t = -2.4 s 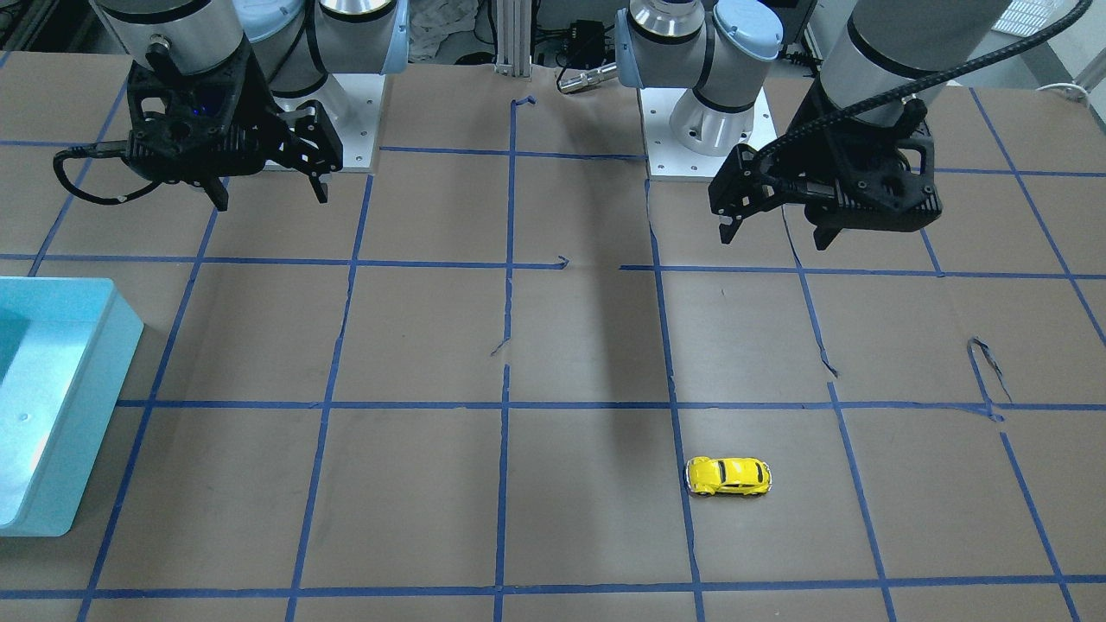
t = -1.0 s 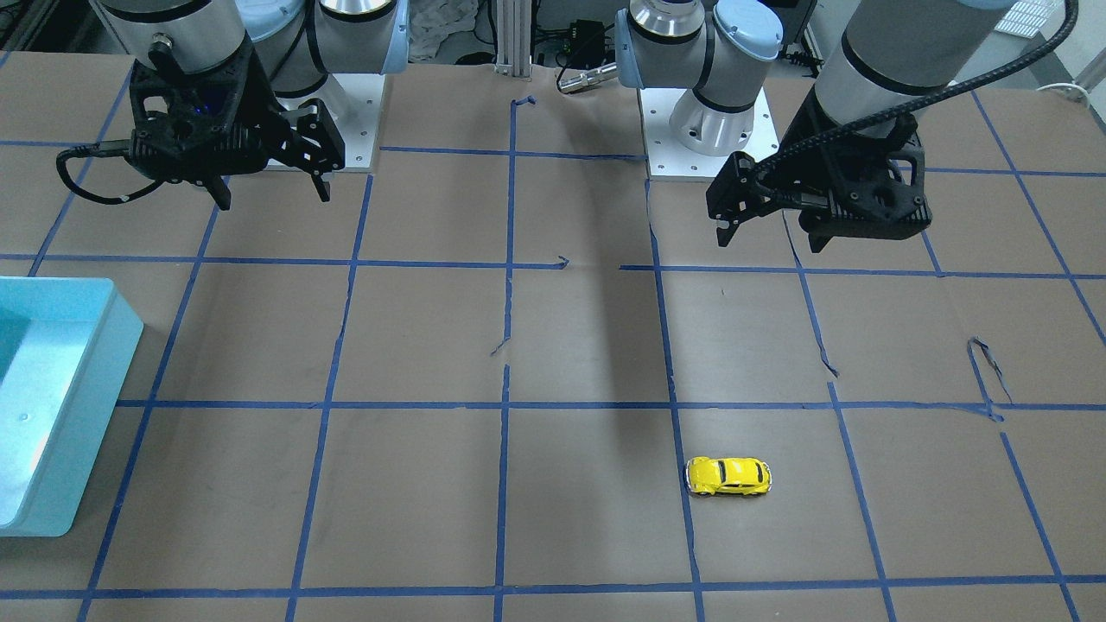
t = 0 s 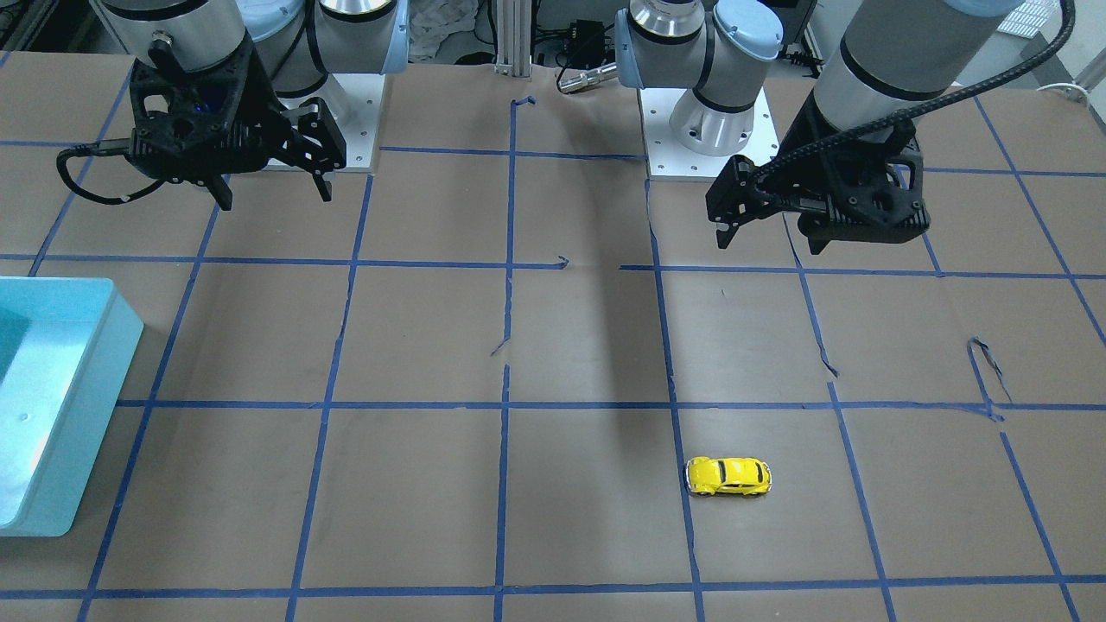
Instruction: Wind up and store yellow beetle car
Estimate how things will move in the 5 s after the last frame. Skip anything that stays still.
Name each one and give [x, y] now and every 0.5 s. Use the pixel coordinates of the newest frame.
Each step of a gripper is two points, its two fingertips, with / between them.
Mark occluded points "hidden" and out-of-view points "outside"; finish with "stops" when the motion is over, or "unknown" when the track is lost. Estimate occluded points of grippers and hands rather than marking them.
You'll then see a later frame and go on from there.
robot's left gripper: [806, 248]/[723, 243] [806, 247]/[723, 243] [812, 261]/[730, 261] [806, 274]/[741, 304] [773, 304]/[741, 358] [746, 365]/[737, 429] [738, 415]/[734, 479] [731, 430]/[730, 493] [731, 437]/[732, 499] [730, 460]/[731, 491] [707, 461]/[711, 493]

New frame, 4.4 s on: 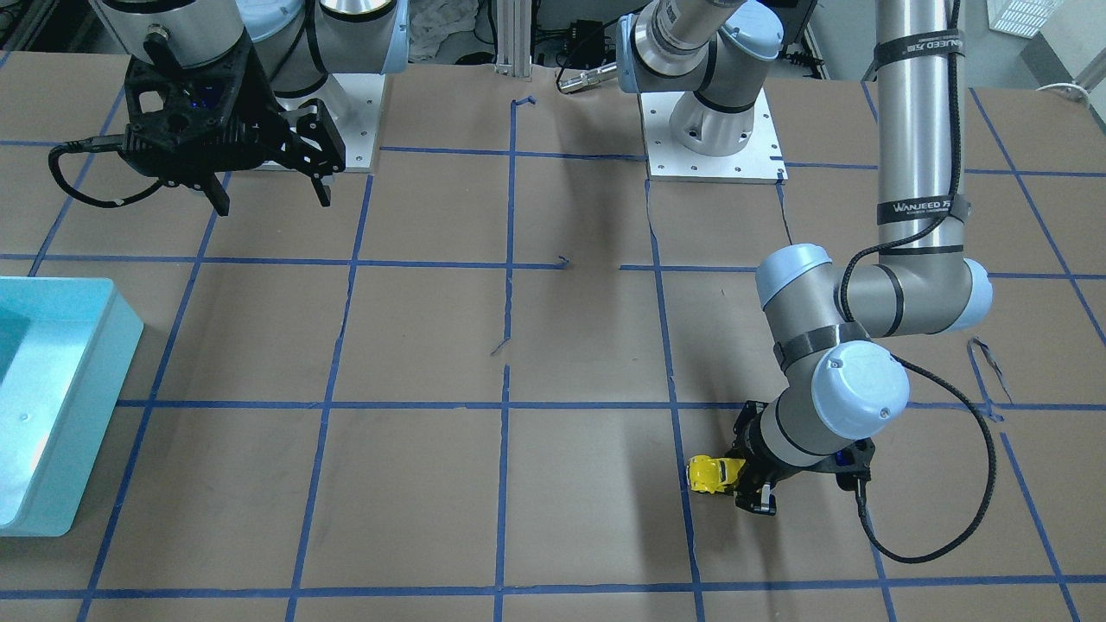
yellow beetle toy car: [728, 475] [711, 467] [694, 460] [686, 457] [693, 459] [709, 461] [726, 463] [740, 464] [750, 463] [758, 465] [763, 466]
robot's left gripper: [730, 459]/[731, 491] [712, 462]/[716, 493] [688, 448]/[692, 479] [685, 440]/[688, 471] [690, 446]/[693, 476] [706, 449]/[709, 480] [726, 450]/[731, 481] [742, 449]/[745, 479] [748, 450]/[751, 480] [755, 451]/[757, 481] [765, 451]/[769, 486]

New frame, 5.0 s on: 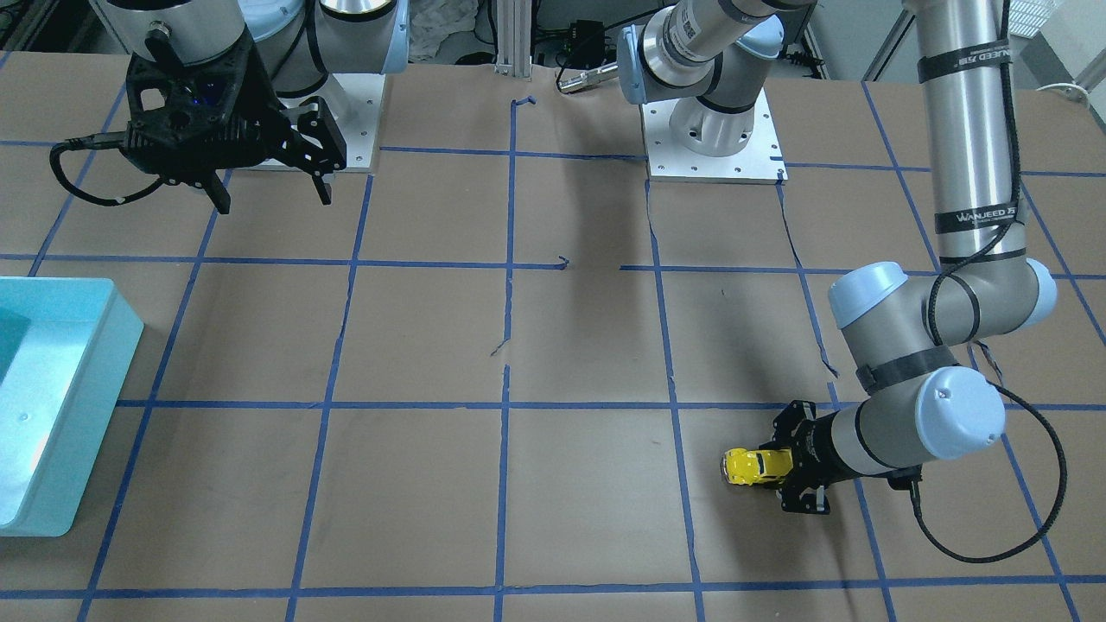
yellow beetle toy car: [766, 466] [717, 465] [538, 459] [344, 453] [224, 452] [142, 451] stops
robot's left gripper: [765, 451]/[769, 485] [772, 443]/[781, 497] [828, 424]/[815, 481] [897, 372]/[842, 410] [843, 299]/[767, 319] [789, 285]/[707, 290] [807, 266]/[723, 261] [814, 251]/[731, 243] [814, 243]/[730, 234] [811, 240]/[727, 231] [802, 237]/[720, 230]
robot's right gripper: [323, 198]/[231, 207] [323, 198]/[231, 207] [323, 198]/[231, 208] [319, 201]/[227, 211] [326, 222]/[237, 233] [330, 263]/[250, 300] [336, 299]/[274, 350] [329, 287]/[310, 350] [253, 324]/[244, 388] [177, 377]/[176, 441] [158, 405]/[148, 470]

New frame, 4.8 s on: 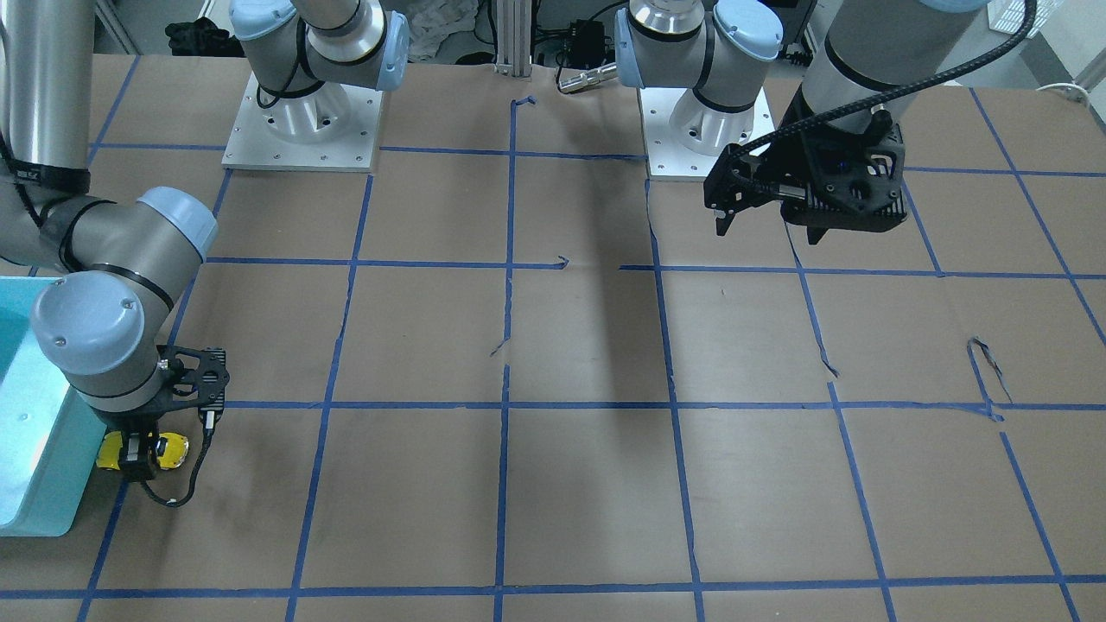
yellow beetle toy car: [142, 451] [142, 451] [142, 451] [153, 455] [144, 447] [91, 416] [53, 400] [32, 402] [11, 404] stops
robot's right gripper: [159, 397]/[154, 462] [162, 409]/[144, 474] [162, 418]/[148, 468] [164, 432]/[156, 461] [191, 431]/[184, 462] [142, 399]/[132, 433] [7, 362]/outside outside [8, 378]/outside [22, 388]/[12, 417] [27, 375]/[10, 427]

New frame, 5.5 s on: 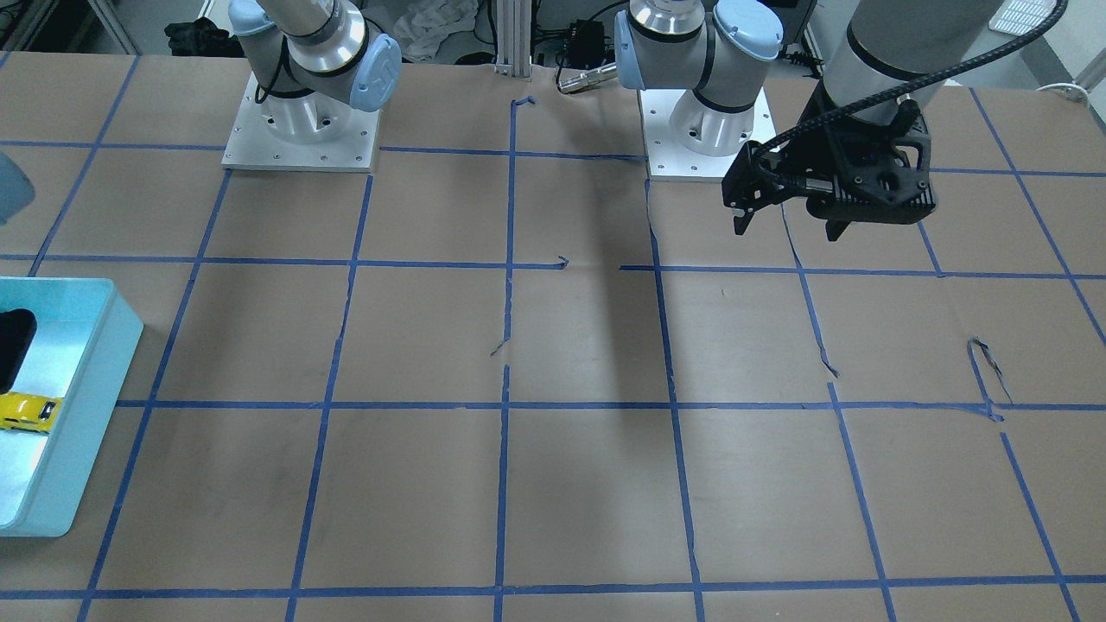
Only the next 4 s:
robot's right gripper: [5, 362]/outside outside outside [1, 219]/outside [205, 211]/[120, 268] [318, 203]/[223, 239] [336, 192]/[236, 218] [326, 186]/[226, 194] [333, 198]/[235, 204]

